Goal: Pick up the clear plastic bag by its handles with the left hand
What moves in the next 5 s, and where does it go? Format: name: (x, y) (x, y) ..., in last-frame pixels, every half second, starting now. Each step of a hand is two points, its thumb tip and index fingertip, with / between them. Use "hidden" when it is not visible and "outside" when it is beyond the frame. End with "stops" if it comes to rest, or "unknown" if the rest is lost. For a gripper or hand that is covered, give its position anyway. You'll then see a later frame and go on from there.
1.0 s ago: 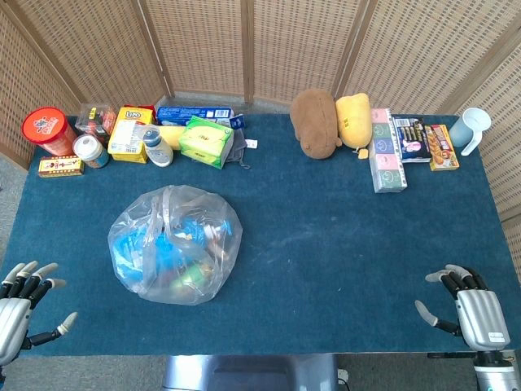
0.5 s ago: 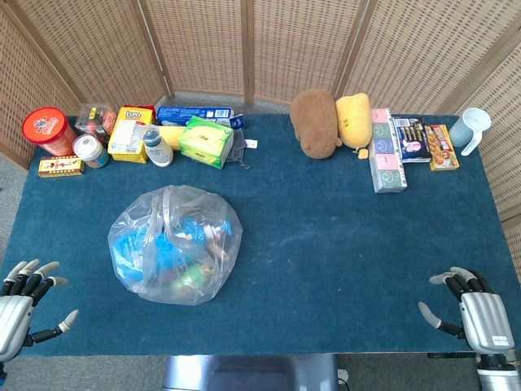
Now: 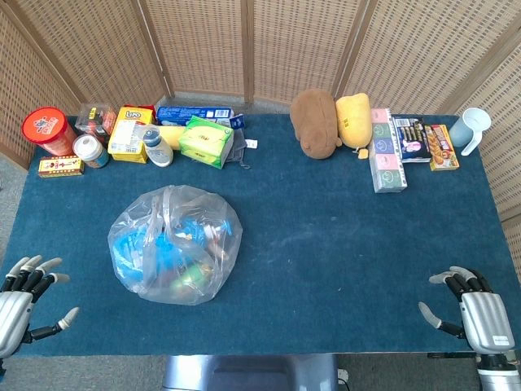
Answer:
clear plastic bag of groceries: (175, 245) (175, 245) (175, 245) (175, 245) (176, 245) (179, 243) (183, 242) (187, 237) stops
left hand: (78, 309)/(69, 278) (98, 293)/(93, 244) (125, 275)/(126, 229) (155, 257)/(161, 218) (182, 235)/(186, 208) (204, 200)/(223, 202) (201, 184)/(248, 193) (179, 159)/(240, 169) (184, 168)/(232, 185) (208, 172)/(246, 184) (208, 157)/(247, 166)
right hand: (420, 303)/(430, 279) (420, 301)/(431, 278) (424, 301)/(435, 278) (431, 303)/(443, 280) (438, 305)/(450, 283) (442, 307)/(454, 283) (445, 307)/(457, 283) (443, 307)/(455, 283) (439, 307)/(451, 283) (443, 308)/(455, 284) (444, 309)/(456, 284)

